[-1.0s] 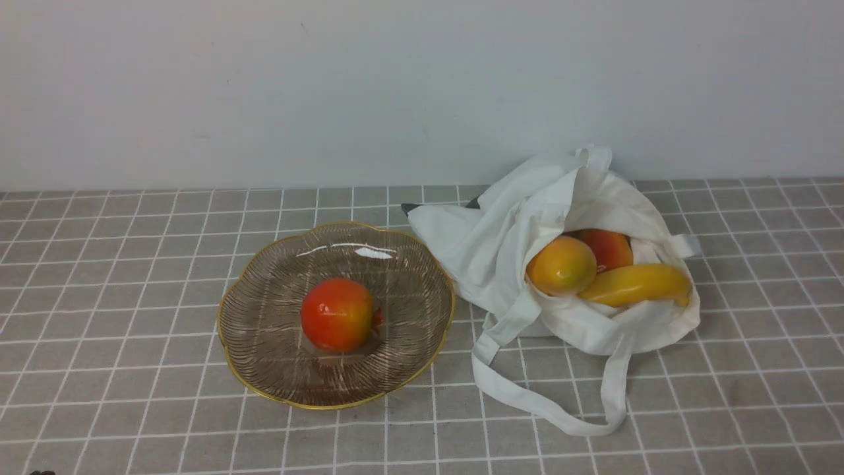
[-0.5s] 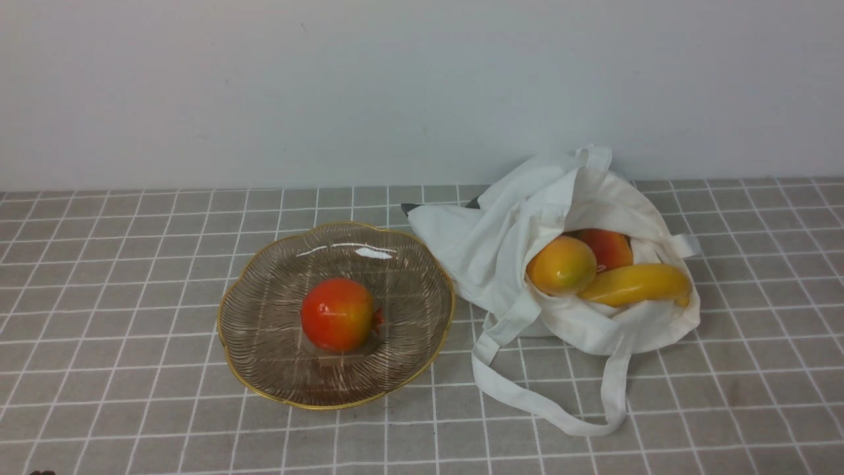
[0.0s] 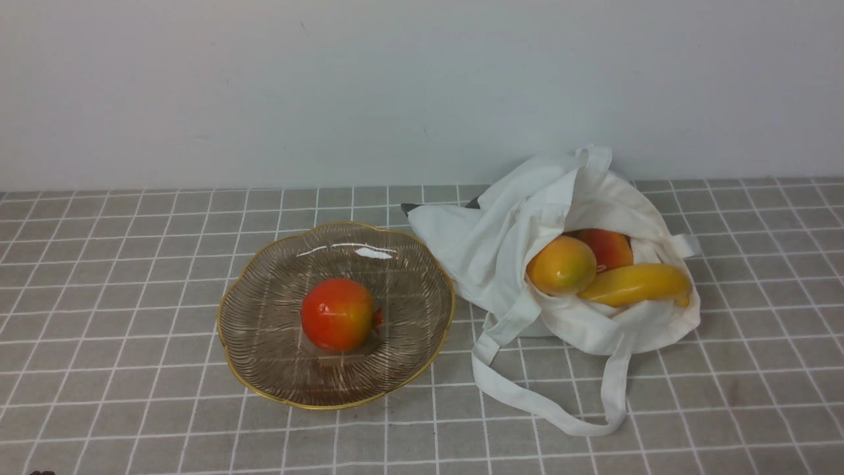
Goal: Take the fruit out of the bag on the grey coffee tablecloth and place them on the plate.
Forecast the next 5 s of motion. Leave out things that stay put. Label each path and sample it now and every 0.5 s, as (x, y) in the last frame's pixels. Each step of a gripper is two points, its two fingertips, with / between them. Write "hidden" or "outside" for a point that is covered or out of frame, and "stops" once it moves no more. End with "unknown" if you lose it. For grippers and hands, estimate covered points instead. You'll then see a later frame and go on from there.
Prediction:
yellow-orange mango: (562, 265) (562, 265) (562, 265) (562, 265) (562, 265) (562, 265) (577, 262) (613, 256) (494, 285) (397, 310) (393, 323)
red pomegranate: (339, 315) (339, 315) (339, 315) (339, 315) (339, 315) (339, 315) (339, 315) (337, 315) (327, 314) (314, 313) (314, 313)
robot's right gripper: outside outside outside (736, 243)/(737, 243) (586, 234)/(609, 223) (542, 276)/(602, 249) (554, 283)/(600, 261) (631, 259)/(691, 236) (404, 292)/(455, 257) (386, 329)/(434, 292) (402, 271)/(451, 232)

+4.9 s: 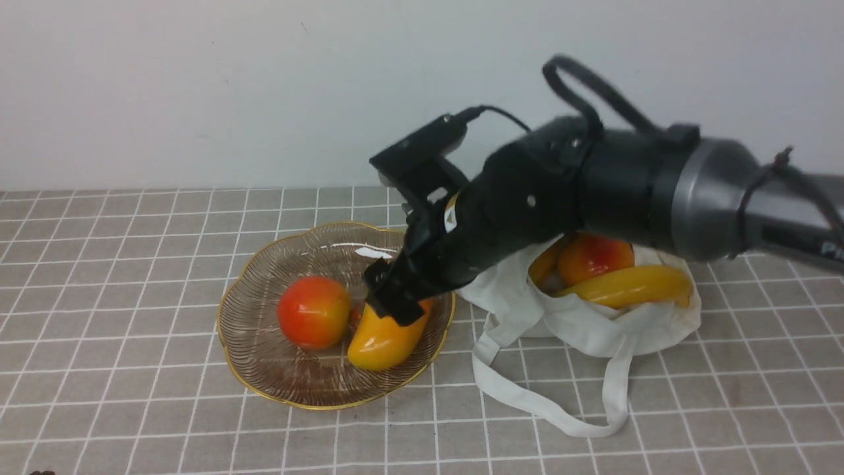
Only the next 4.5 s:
robot's right gripper: (379, 302)/(431, 260) (708, 18)/(712, 16) outside outside outside outside outside stops

